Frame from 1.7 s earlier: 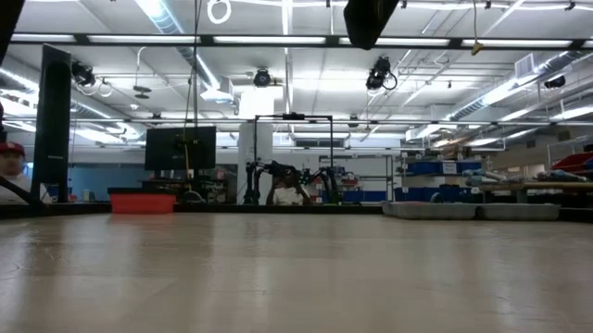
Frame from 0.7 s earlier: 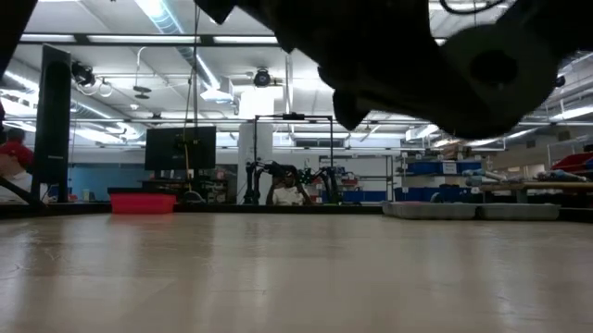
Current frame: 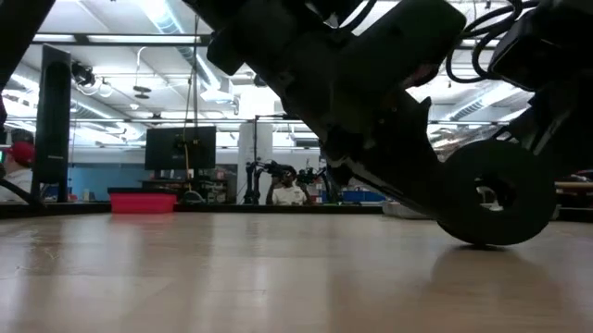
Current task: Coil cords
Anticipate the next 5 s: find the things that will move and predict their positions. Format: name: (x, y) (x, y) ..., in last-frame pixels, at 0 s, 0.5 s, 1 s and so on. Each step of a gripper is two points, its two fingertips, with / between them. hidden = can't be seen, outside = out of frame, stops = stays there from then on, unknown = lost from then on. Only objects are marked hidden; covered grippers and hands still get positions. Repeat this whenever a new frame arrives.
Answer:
black cord spool: (495, 192) (491, 195) (488, 197) (486, 197) (479, 197) stops
robot's left gripper: (467, 216)/(467, 216) (455, 227)/(459, 227) (450, 234)/(458, 234) (449, 238)/(457, 238) (436, 242)/(442, 241) (407, 246)/(411, 246) (397, 173)/(400, 169) (385, 171)/(386, 167) (441, 69)/(445, 59) outside outside
robot's right gripper: (520, 188)/(515, 190) (523, 189)/(516, 191) (527, 188)/(521, 191) (527, 188)/(521, 191) (527, 188)/(521, 191) (528, 188)/(522, 191) (528, 185)/(522, 187) (537, 184)/(530, 187) (543, 105)/(536, 109) outside outside

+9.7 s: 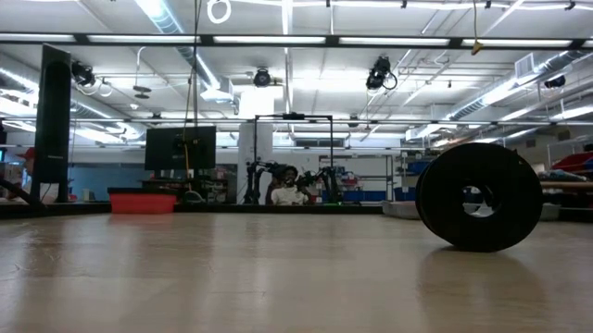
robot's left gripper: outside outside outside outside (113, 17)/(100, 9) (109, 12)/(97, 4) outside outside stops

